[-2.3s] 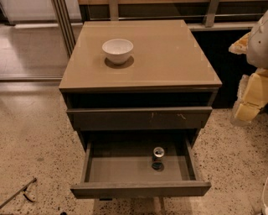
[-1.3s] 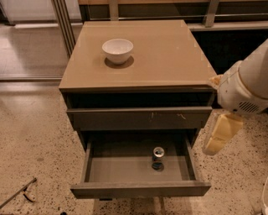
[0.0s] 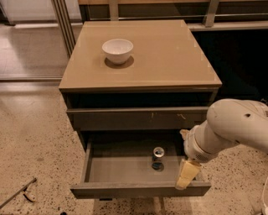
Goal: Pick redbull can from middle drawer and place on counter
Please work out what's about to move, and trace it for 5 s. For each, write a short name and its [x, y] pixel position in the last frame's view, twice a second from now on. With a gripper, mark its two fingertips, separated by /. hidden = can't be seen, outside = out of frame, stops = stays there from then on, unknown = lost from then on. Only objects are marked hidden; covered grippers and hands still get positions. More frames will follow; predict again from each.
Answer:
robot gripper with yellow fingers: [178, 188]/[180, 131] [176, 188]/[179, 135] [174, 189]/[178, 139] [172, 188]/[177, 142] [170, 184]/[176, 142] [168, 181]/[175, 142] [164, 172]/[170, 145] [159, 167]/[165, 146] [154, 167]/[161, 144] [154, 162]/[157, 148] [154, 160]/[156, 150]

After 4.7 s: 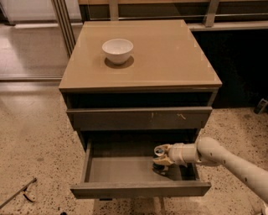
blue and silver Red Bull can: [159, 158] [159, 158] [162, 152] [168, 143] [168, 140] [172, 121] [174, 89] [180, 76] [180, 71] [178, 69] [175, 65]
robot gripper with yellow fingers: [154, 160]/[155, 150] [154, 160]/[156, 150] [155, 155]/[159, 144] [161, 145]/[165, 133] [162, 143]/[165, 130] [165, 125]/[168, 111] [166, 93]/[170, 76] [171, 80]/[175, 61] [170, 74]/[175, 56] [169, 71]/[173, 54] [167, 66]/[172, 51]

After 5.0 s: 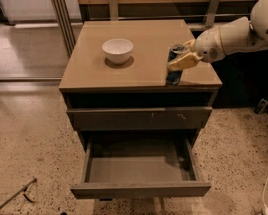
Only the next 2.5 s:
robot gripper with yellow fingers: [167, 66]/[172, 51] [166, 64]/[171, 50] [166, 64]/[171, 50] [166, 64]/[171, 49] [166, 68]/[171, 46] [166, 73]/[170, 42]

